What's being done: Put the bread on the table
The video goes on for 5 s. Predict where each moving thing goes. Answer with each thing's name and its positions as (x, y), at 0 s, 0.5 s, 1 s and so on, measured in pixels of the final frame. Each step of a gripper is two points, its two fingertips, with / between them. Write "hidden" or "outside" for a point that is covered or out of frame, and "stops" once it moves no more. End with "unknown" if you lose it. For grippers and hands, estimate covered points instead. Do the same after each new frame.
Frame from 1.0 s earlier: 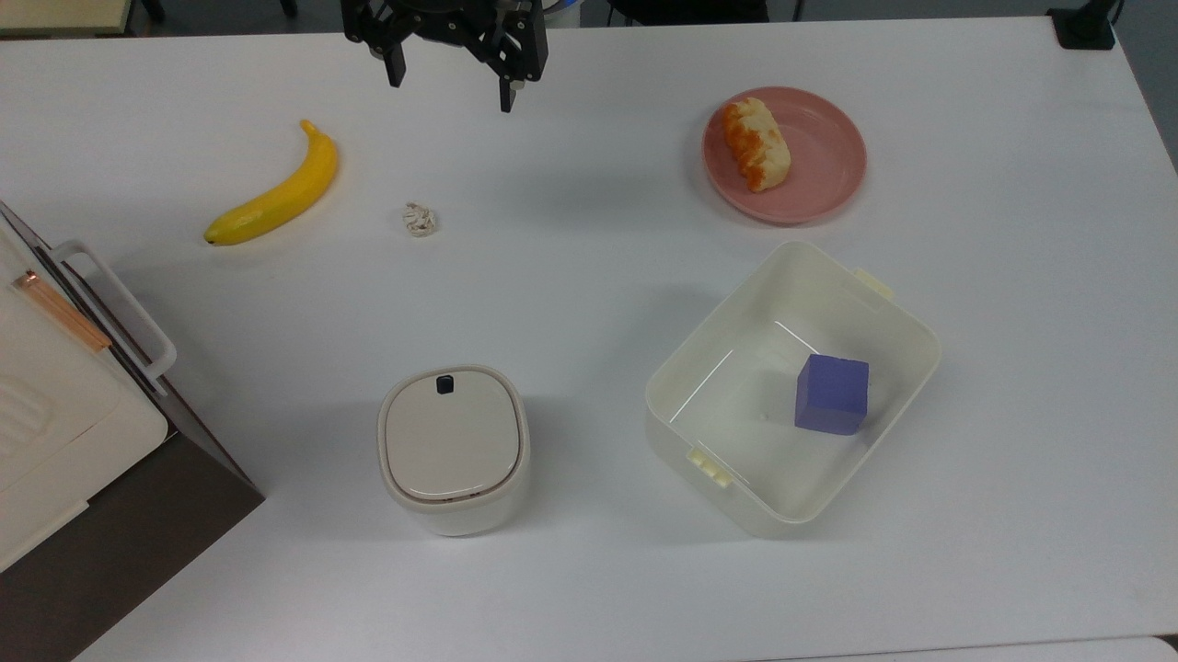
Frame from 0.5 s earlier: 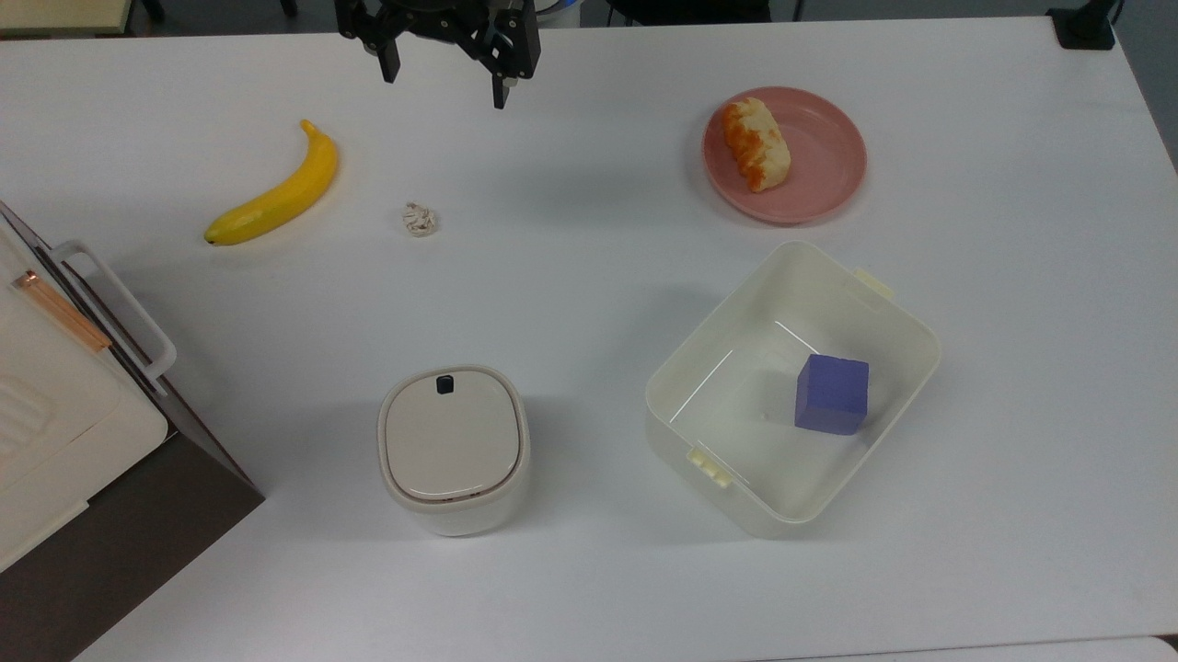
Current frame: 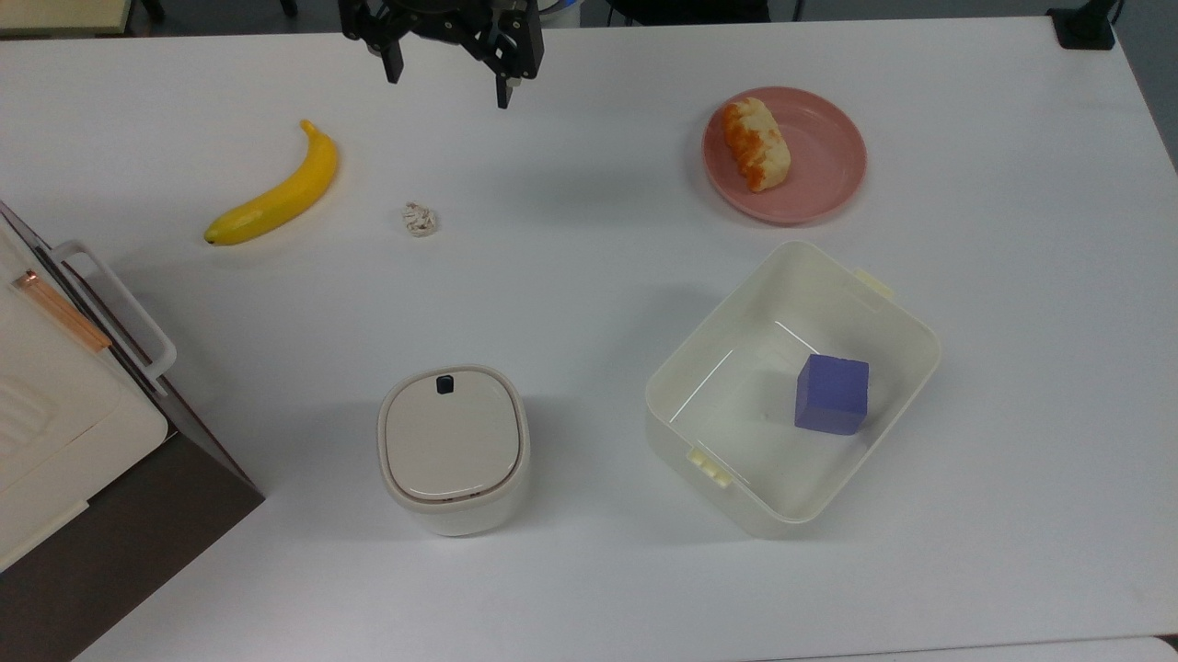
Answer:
golden bread roll: (757, 143) (757, 143) (757, 143) (757, 143) (756, 143) (753, 144) (735, 152) (710, 120) (632, 157) (655, 155) (648, 157)
gripper: (401, 76)/(500, 99) (479, 102)/(568, 112) (594, 97)/(666, 90) (756, 80)/(825, 71) (742, 117)/(804, 110) (714, 147)/(771, 142) (729, 155)/(741, 153) (703, 125)/(709, 123) (611, 165)/(617, 164) (653, 159)/(659, 158) (647, 161)/(653, 160)

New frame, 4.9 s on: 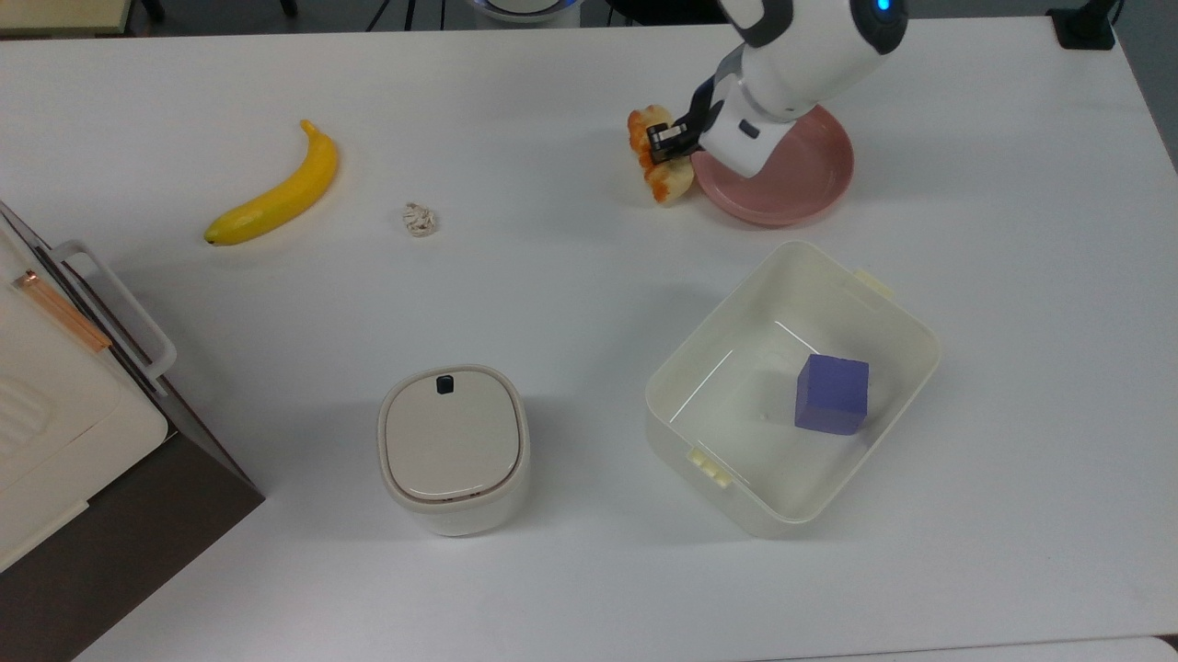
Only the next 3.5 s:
golden bread roll: (661, 154) (581, 181) (559, 216) (550, 230) stops
gripper: (656, 158)/(662, 157) (569, 176)/(580, 174) (494, 183)/(572, 186) (403, 74)/(502, 92) (402, 61)/(502, 86) (404, 73)/(502, 102) (413, 60)/(511, 83) (413, 60)/(512, 82)

